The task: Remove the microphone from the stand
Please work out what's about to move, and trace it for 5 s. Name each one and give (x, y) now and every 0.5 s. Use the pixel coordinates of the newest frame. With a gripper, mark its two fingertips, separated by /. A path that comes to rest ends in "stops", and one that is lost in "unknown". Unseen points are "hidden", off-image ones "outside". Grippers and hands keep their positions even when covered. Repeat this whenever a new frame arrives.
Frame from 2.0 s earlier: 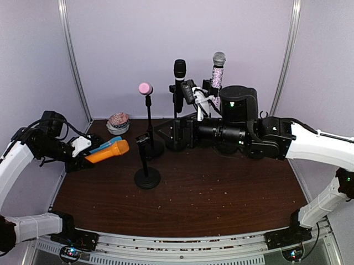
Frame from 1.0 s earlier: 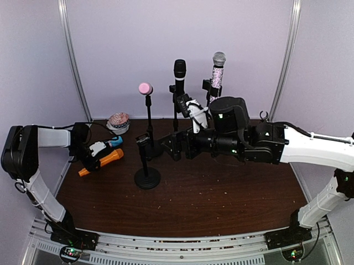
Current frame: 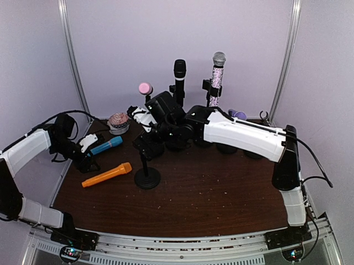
orange microphone: (107, 175) (109, 179) (105, 169) (102, 164) (100, 162) (99, 160) stops
black slanted microphone stand: (146, 165) (146, 165) (146, 165) (152, 162) (167, 157) (202, 154) (237, 152) (261, 140) (273, 151) (278, 153) (279, 154)
robot's left gripper: (93, 158)/(99, 169) (96, 174)/(100, 184) (93, 171)/(96, 177) (89, 166)/(94, 174) (88, 162)/(96, 173) (88, 158)/(96, 168) (88, 157)/(96, 168) (88, 155)/(96, 166) (89, 156)/(96, 166) (88, 154)/(96, 165) (87, 153)/(98, 168)
robot's right gripper: (136, 146)/(152, 128) (138, 147)/(149, 134) (140, 145)/(149, 134) (153, 145)/(164, 135) (178, 147)/(189, 138) (223, 143)/(236, 137) (259, 132)/(271, 126) (280, 118)/(293, 113) (288, 127)/(301, 122) (291, 126)/(303, 122) (281, 122)/(300, 117)

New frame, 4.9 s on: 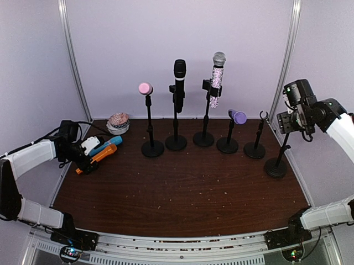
black slanted microphone stand: (279, 153) (280, 159) (277, 167) (277, 167) (277, 167) (275, 165) (271, 159) stops
robot's left gripper: (87, 153)/(98, 167) (88, 153)/(98, 167) (88, 153)/(98, 167) (88, 153)/(99, 167) (88, 153)/(99, 167) (89, 154)/(99, 168) (89, 152)/(99, 166) (89, 152)/(99, 166) (88, 150)/(100, 164) (87, 140)/(99, 154) (86, 139)/(99, 153)
robot's right gripper: (282, 123)/(301, 118) (287, 114)/(307, 111) (294, 113)/(312, 112) (281, 144)/(305, 144) (278, 150)/(295, 151) (281, 145)/(289, 146) (280, 139)/(288, 140) (271, 142)/(291, 144) (279, 114)/(301, 120) (240, 106)/(264, 106) (228, 110)/(251, 108)

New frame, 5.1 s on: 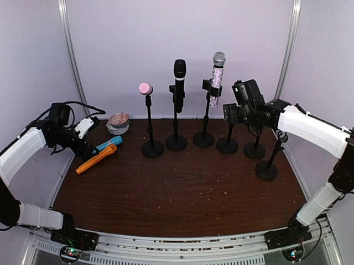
purple microphone: hidden hidden (238, 117) (237, 120) (222, 129) (182, 140) (159, 143) (163, 143) (167, 144) (170, 144) (173, 143)
short black microphone stand: (228, 135) (228, 135) (229, 135) (228, 139) (214, 153) (178, 163) (157, 167) stops
robot's left gripper: (86, 139)/(98, 153) (85, 137)/(97, 151) (85, 137)/(97, 151) (85, 137)/(98, 151) (86, 137)/(98, 150) (88, 137)/(100, 149) (114, 139)/(123, 150) (144, 152)/(151, 162) (160, 150)/(164, 157) (166, 155)/(167, 157) (165, 157)/(166, 159)
robot's right gripper: (228, 112)/(250, 109) (231, 120)/(249, 118) (235, 120)/(246, 119) (235, 120)/(247, 118) (221, 136)/(234, 132) (178, 147)/(191, 140) (151, 148)/(165, 141) (158, 148)/(173, 143) (167, 151)/(182, 147) (169, 148)/(183, 146) (172, 157)/(199, 146)

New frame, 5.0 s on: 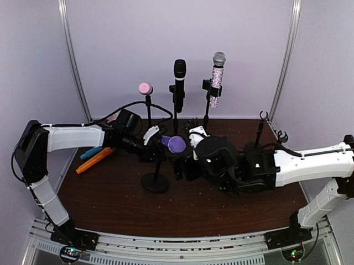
purple microphone: (174, 144) (164, 141) (158, 141) hidden hidden (184, 129) (202, 127) (206, 129) (177, 133) (141, 144) (126, 148)
short black microphone stand: (157, 168) (154, 171) (152, 172) (153, 171) (156, 168) (159, 163) (172, 159) (178, 161) stops
robot's left gripper: (165, 156)/(166, 159) (163, 159)/(163, 162) (162, 162)/(161, 164) (161, 163)/(160, 165) (166, 157)/(166, 159) (167, 154)/(167, 156) (181, 144)/(183, 147) (172, 147)/(175, 163) (129, 139)/(130, 158) (123, 150)/(122, 166) (123, 155)/(122, 165)
robot's right gripper: (170, 157)/(197, 147) (167, 162)/(189, 137) (148, 146)/(164, 124) (146, 143)/(156, 130) (154, 145)/(163, 131) (166, 136)/(179, 120) (196, 126)/(211, 113) (199, 125)/(214, 113) (178, 126)/(192, 117) (124, 141)/(135, 134) (123, 133)/(133, 129)

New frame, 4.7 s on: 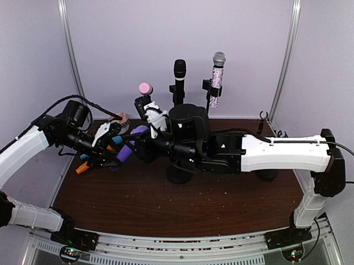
purple microphone: (129, 148) (125, 149) (121, 153) (110, 164) (104, 169) stops
short black microphone stand: (179, 162) (179, 162) (179, 162) (179, 162) (179, 162) (179, 162) (179, 162) (188, 161) (213, 156) (231, 153) (237, 154)
robot's left gripper: (123, 154)/(122, 164) (124, 156)/(122, 165) (119, 161)/(119, 168) (100, 171)/(102, 176) (96, 170)/(100, 178) (96, 164)/(102, 173) (96, 150)/(106, 164) (95, 150)/(105, 164) (94, 146)/(105, 160) (94, 144)/(105, 157) (94, 141)/(105, 154)
robot's right gripper: (123, 139)/(134, 133) (120, 134)/(131, 130) (133, 144)/(149, 136) (173, 139)/(194, 131) (181, 144)/(204, 136) (170, 136)/(193, 127) (173, 144)/(191, 136) (176, 141)/(182, 139) (205, 135)/(211, 133) (237, 132)/(244, 130) (242, 131)/(255, 128)

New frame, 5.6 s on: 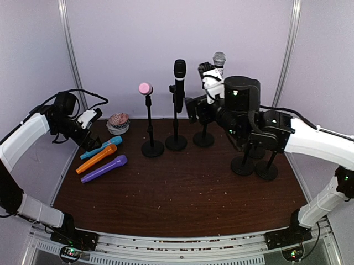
pink microphone: (145, 89) hidden hidden hidden hidden hidden hidden hidden (173, 114) stops
tall black microphone stand: (151, 128) (151, 128) (151, 128) (152, 128) (152, 128) (152, 135) (158, 143) (164, 149) (168, 153) stops
robot's left gripper: (87, 135)/(101, 146) (84, 134)/(98, 145) (85, 135)/(98, 146) (84, 136)/(98, 147) (84, 136)/(97, 147) (84, 136)/(97, 147) (85, 135)/(98, 146) (94, 131)/(106, 141) (125, 130)/(134, 142) (152, 122)/(159, 130) (168, 130)/(172, 136)
robot's right gripper: (186, 100)/(215, 89) (130, 104)/(154, 85) (138, 86)/(159, 73) (138, 92)/(154, 82) (140, 90)/(150, 83) (140, 97)/(150, 89) (149, 107)/(161, 97) (169, 117)/(181, 107) (167, 118)/(180, 108) (151, 118)/(175, 102) (170, 125)/(196, 109)

